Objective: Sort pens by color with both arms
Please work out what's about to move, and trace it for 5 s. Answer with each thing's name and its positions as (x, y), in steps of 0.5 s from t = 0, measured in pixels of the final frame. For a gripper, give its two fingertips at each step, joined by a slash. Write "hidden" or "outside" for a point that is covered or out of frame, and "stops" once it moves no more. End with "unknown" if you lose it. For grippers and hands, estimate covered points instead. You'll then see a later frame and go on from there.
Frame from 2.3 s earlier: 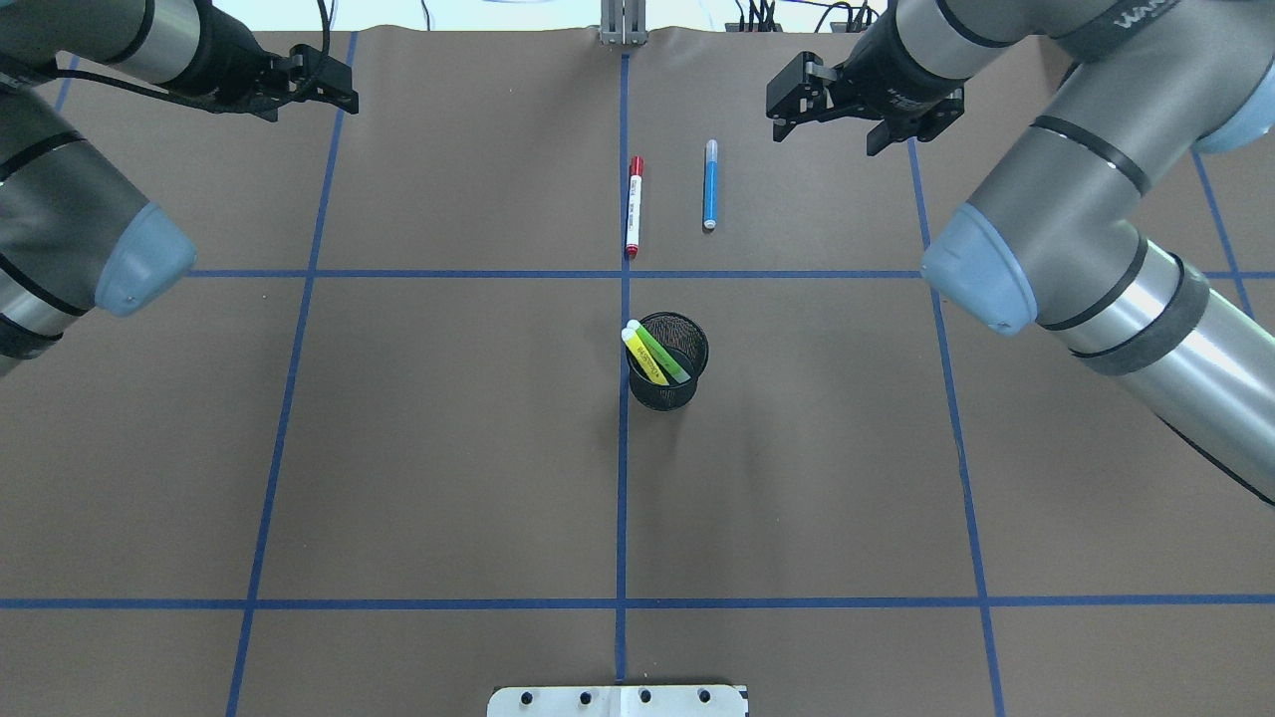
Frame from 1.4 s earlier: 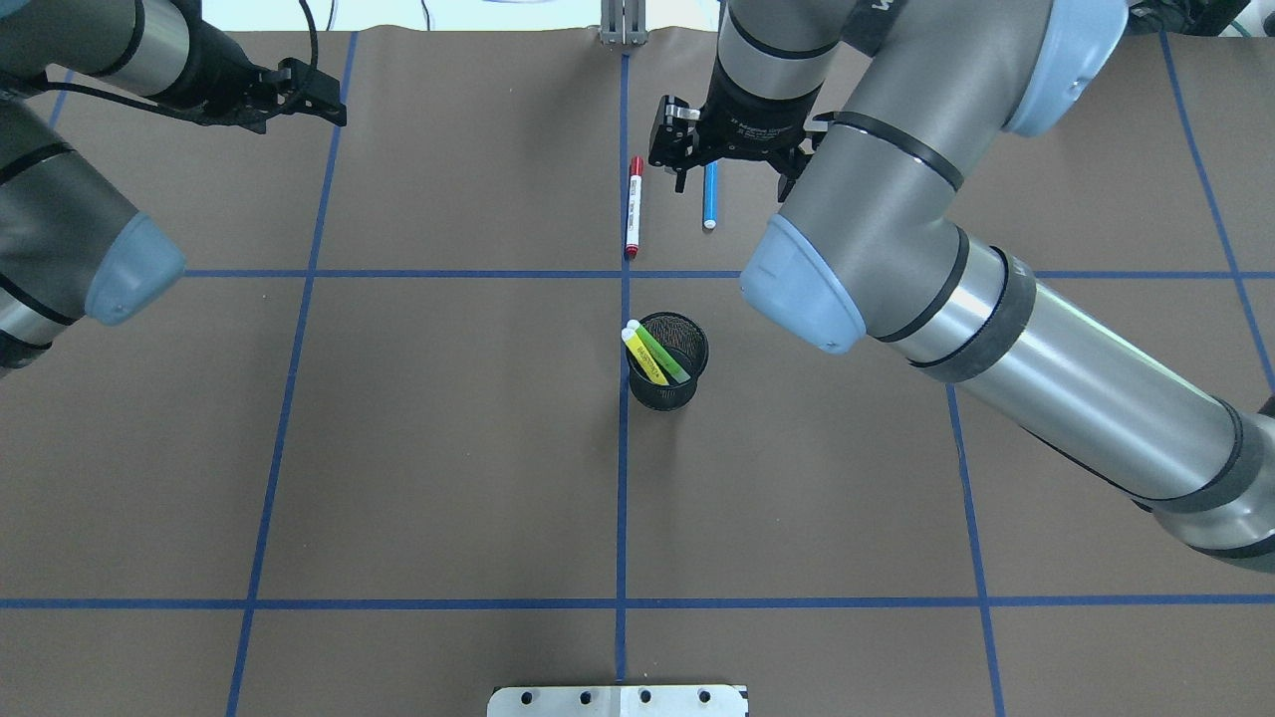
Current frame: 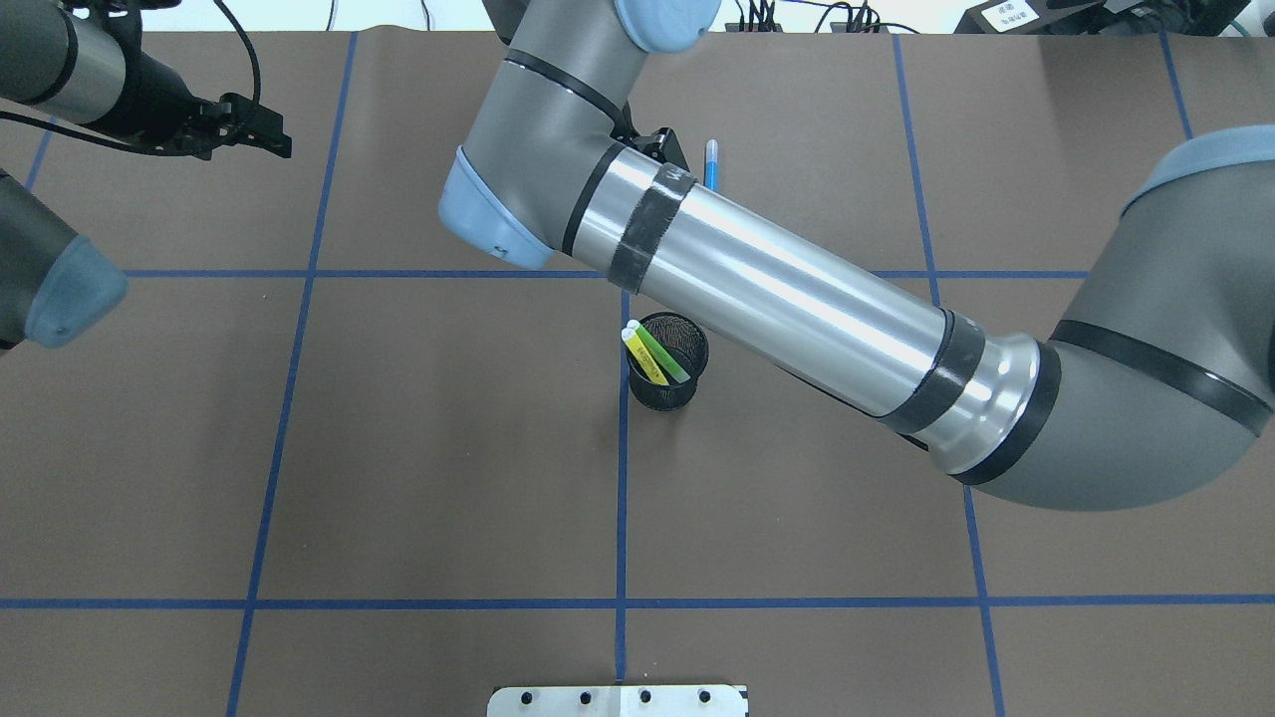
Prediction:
robot's left gripper: (204, 160)/(278, 158) (181, 181)/(255, 179) stops
robot's right gripper: (586, 217)/(661, 225) (586, 267)/(654, 271) (592, 290)/(654, 291) (615, 305)/(656, 306) (619, 318)/(655, 319) (619, 320)/(652, 321) (619, 313)/(647, 313) (627, 312)/(653, 313) (648, 316)/(648, 316) (638, 314)/(645, 315) (629, 318)/(650, 319)

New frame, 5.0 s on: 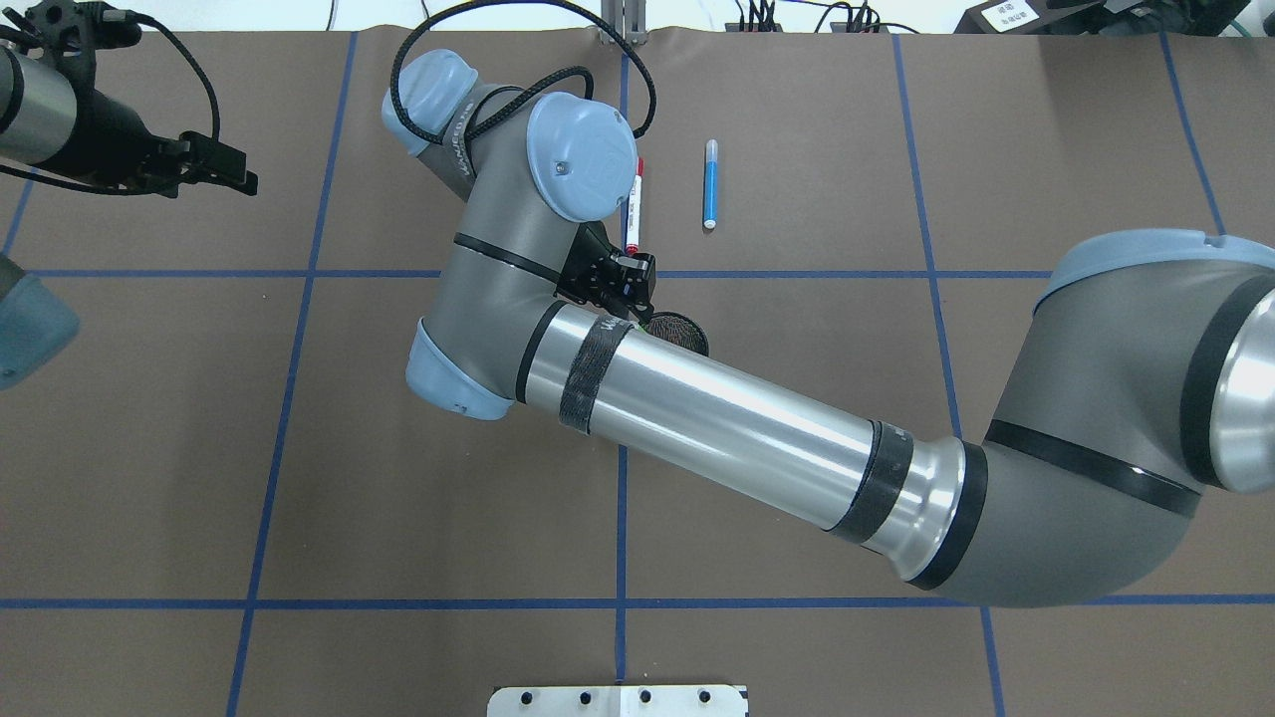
robot's right gripper: (629, 317)/(650, 318) (626, 326)/(647, 326) (626, 328)/(651, 328) (632, 329)/(650, 330) (637, 332)/(650, 333) (633, 321)/(647, 321) (643, 284)/(659, 285) (677, 214)/(695, 217) (673, 124)/(694, 128) (635, 98)/(654, 102) (581, 109)/(597, 112)

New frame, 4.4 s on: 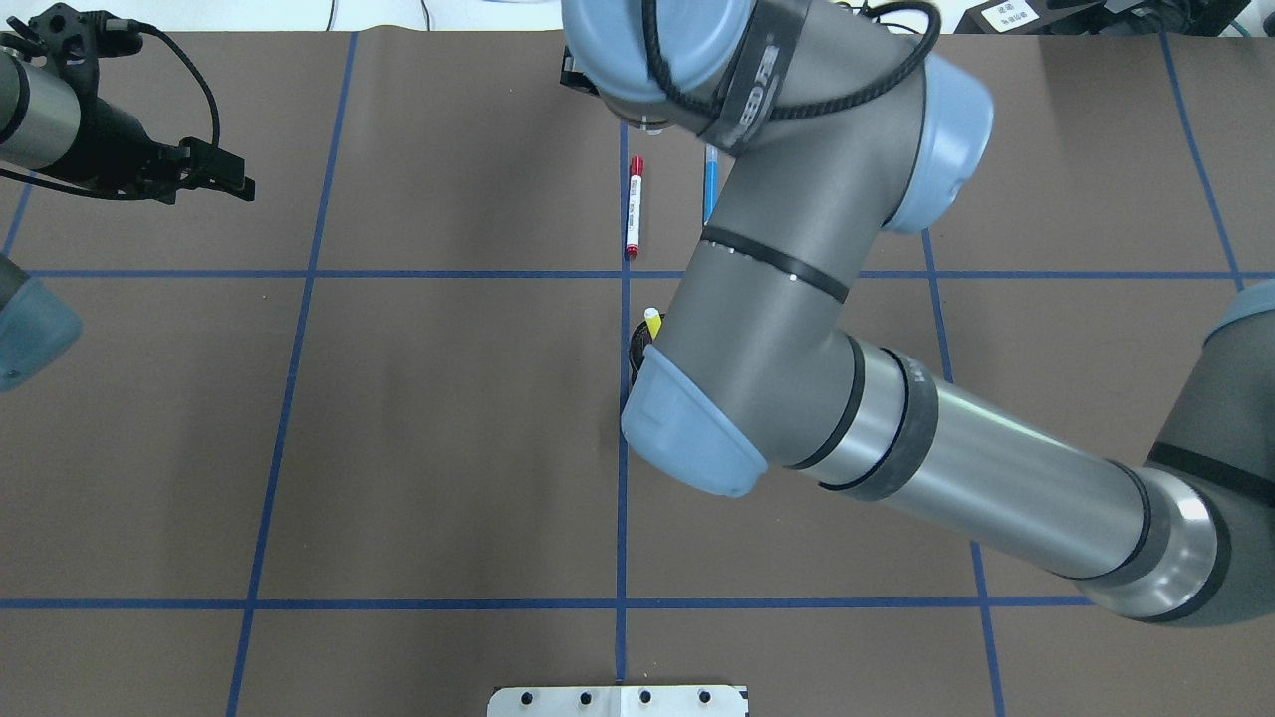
green marker: hidden hidden (596, 139) (584, 143) (573, 154) (577, 170) (581, 186) (589, 198) (597, 209) stops
robot's left gripper: (177, 194)/(250, 192) (173, 198)/(246, 195) (171, 199)/(243, 196) (168, 200)/(241, 196) (167, 201)/(239, 197) (166, 203)/(238, 199) (167, 203)/(239, 200) (168, 204)/(239, 200) (174, 198)/(245, 194) (212, 170)/(283, 164) (280, 149)/(355, 133)
robot's right gripper: (646, 94)/(665, 97) (584, 108)/(600, 112) (586, 118)/(601, 120) (580, 121)/(595, 123) (571, 131)/(586, 132) (578, 143)/(592, 144) (588, 174)/(602, 174) (587, 183)/(609, 183) (541, 174)/(609, 172) (530, 86)/(612, 86) outside

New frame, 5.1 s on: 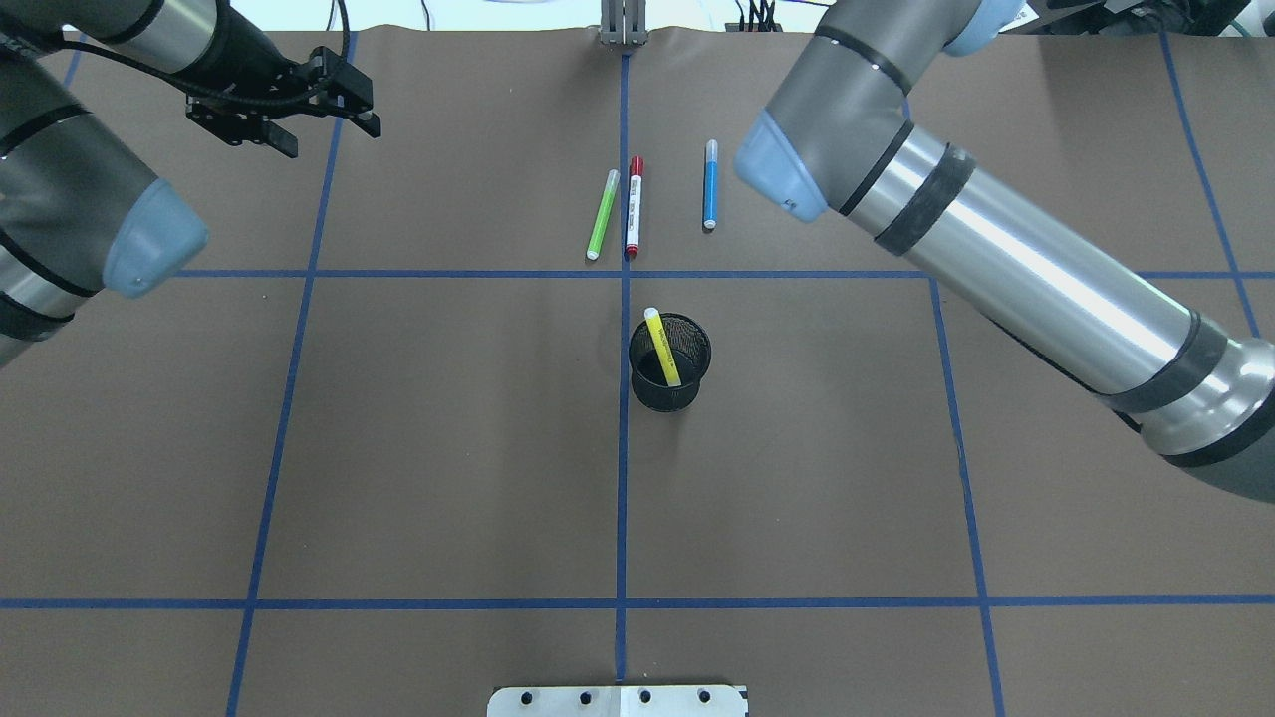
robot's left gripper: (300, 149)/(376, 131) (386, 151)/(471, 128) (467, 159)/(555, 137) (559, 215)/(646, 196) (594, 244)/(677, 226) (592, 283)/(672, 271) (603, 319)/(679, 310) (615, 320)/(675, 313) (618, 312)/(677, 305) (619, 313)/(671, 306) (628, 315)/(670, 310)
robot's right gripper: outside outside outside/(894, 12) (847, 34)/(922, 53) (867, 61)/(940, 76) (870, 72)/(943, 86) stops

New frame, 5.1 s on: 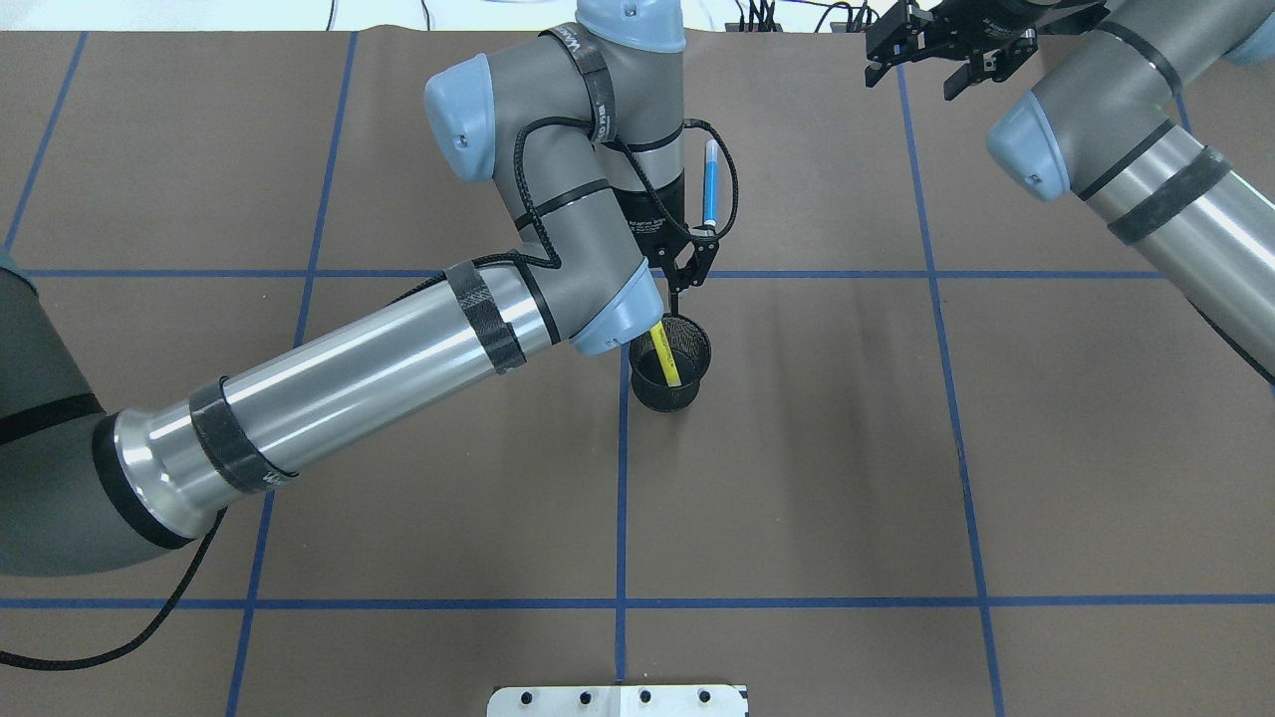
yellow marker: (663, 349) (663, 349) (663, 349) (663, 349) (665, 349) (671, 347) (671, 360) (648, 301) (622, 238) (584, 178) (541, 119)
robot's left gripper: (629, 316)/(670, 311) (633, 317)/(671, 312) (633, 318)/(669, 313) (637, 319)/(666, 316) (648, 318)/(662, 316) (653, 313)/(667, 312) (651, 317)/(666, 315) (638, 300)/(654, 298) (596, 205)/(613, 202) (547, 127)/(562, 123) (503, 95)/(518, 90)

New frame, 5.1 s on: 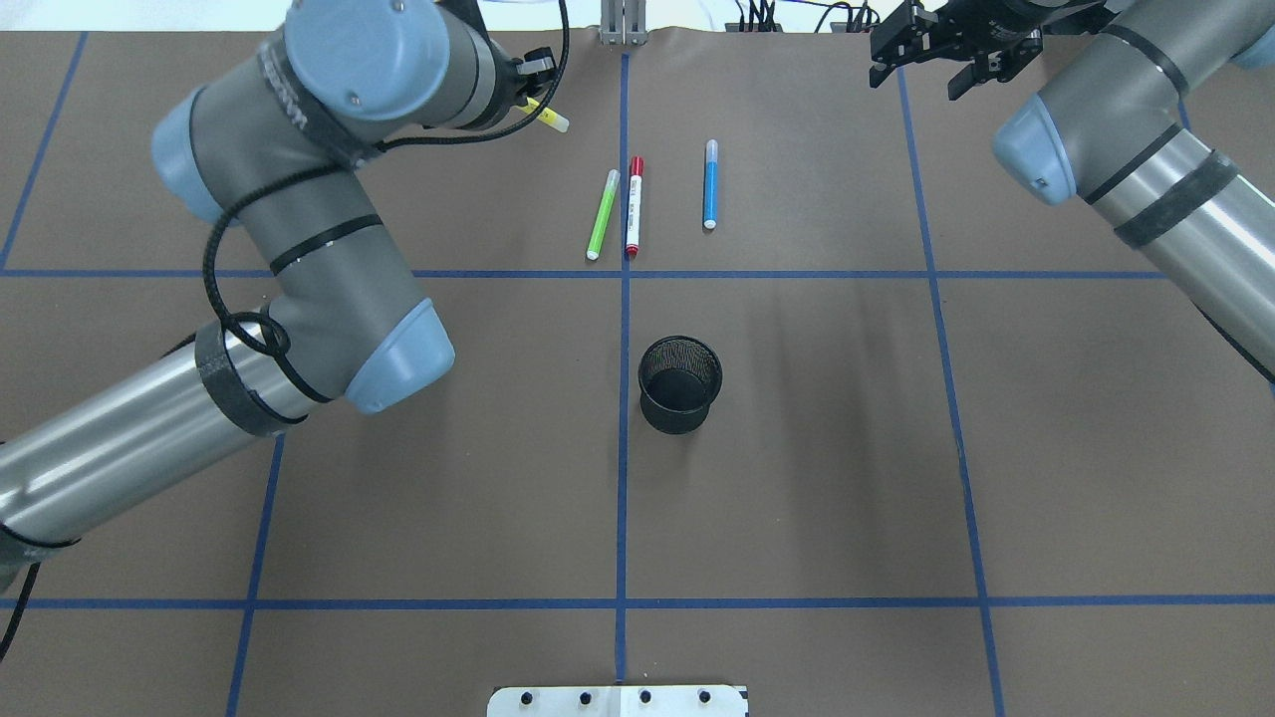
yellow marker: (532, 108) hidden (524, 147) hidden hidden hidden (592, 199) stops
robot's left gripper: (504, 101)/(518, 97) (503, 130)/(516, 125) (500, 144)/(510, 137) (549, 150)/(559, 143) (537, 161)/(548, 154) (523, 174)/(563, 150) (498, 141)/(569, 115) (303, 37)/(390, 37) (29, 22)/(123, 49) outside outside
robot's right gripper: (875, 82)/(948, 93) (875, 79)/(948, 91) (878, 78)/(950, 90) (882, 80)/(955, 92) (882, 78)/(955, 89) (883, 76)/(957, 88) (896, 70)/(970, 83) (930, 63)/(1006, 76) (993, 72)/(1072, 80) (1062, 122)/(1142, 129) (1148, 171)/(1231, 180)

